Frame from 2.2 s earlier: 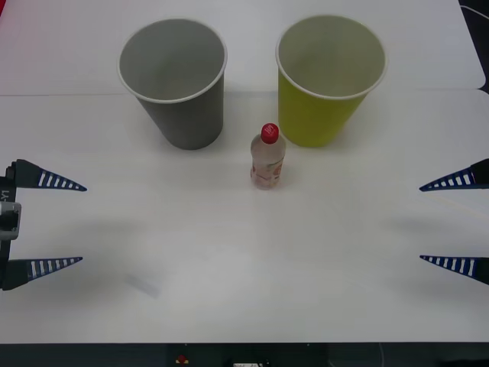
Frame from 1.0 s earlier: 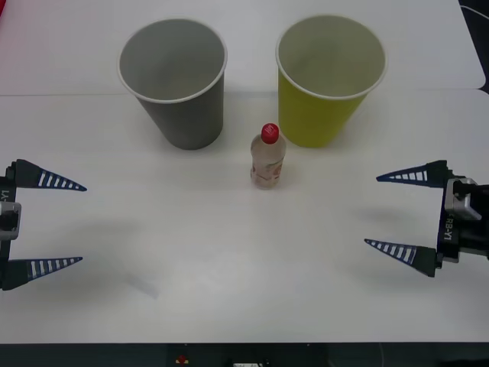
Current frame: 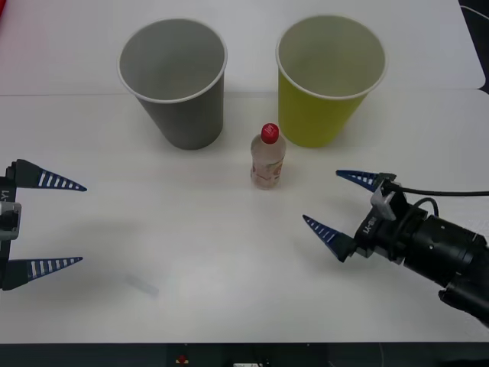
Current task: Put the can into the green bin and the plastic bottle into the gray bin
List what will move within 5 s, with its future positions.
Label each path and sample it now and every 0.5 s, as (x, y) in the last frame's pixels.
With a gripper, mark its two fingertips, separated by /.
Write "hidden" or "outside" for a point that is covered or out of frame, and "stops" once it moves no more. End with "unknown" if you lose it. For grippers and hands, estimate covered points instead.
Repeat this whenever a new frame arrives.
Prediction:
red-capped plastic bottle: (267, 158) (267, 158) (267, 158) (267, 157) (265, 154) (263, 152) (276, 153) (289, 155) (298, 153) (289, 135) (271, 104)
robot's right gripper: (307, 215)/(337, 174) (281, 207)/(315, 172) (264, 191)/(297, 160) (248, 179)/(281, 150) (243, 170)/(272, 144) (253, 161)/(261, 154) (258, 163)/(265, 155) (275, 167)/(281, 158) (281, 168)/(286, 158) (276, 156)/(282, 146) (255, 126)/(264, 117)

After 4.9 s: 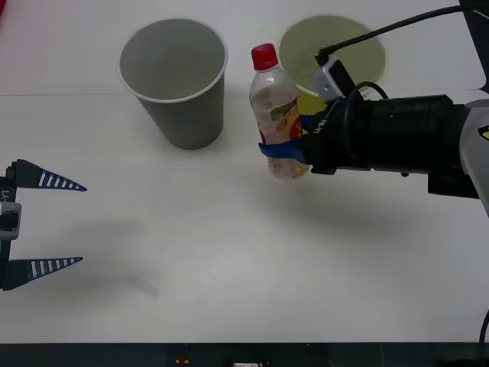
red-capped plastic bottle: (278, 115) (251, 74) (219, 30) (194, 16) (175, 20) (169, 41) (173, 82) (173, 87) stops
robot's right gripper: (263, 137)/(271, 128) (239, 98)/(248, 89) (207, 45)/(217, 35) (182, 25)/(192, 17) (164, 29)/(173, 20) (154, 38)/(178, 15) (159, 35)/outside (205, 58)/(237, 15) (252, 93)/(272, 43) (304, 132)/(312, 76) (349, 173)/(352, 111)

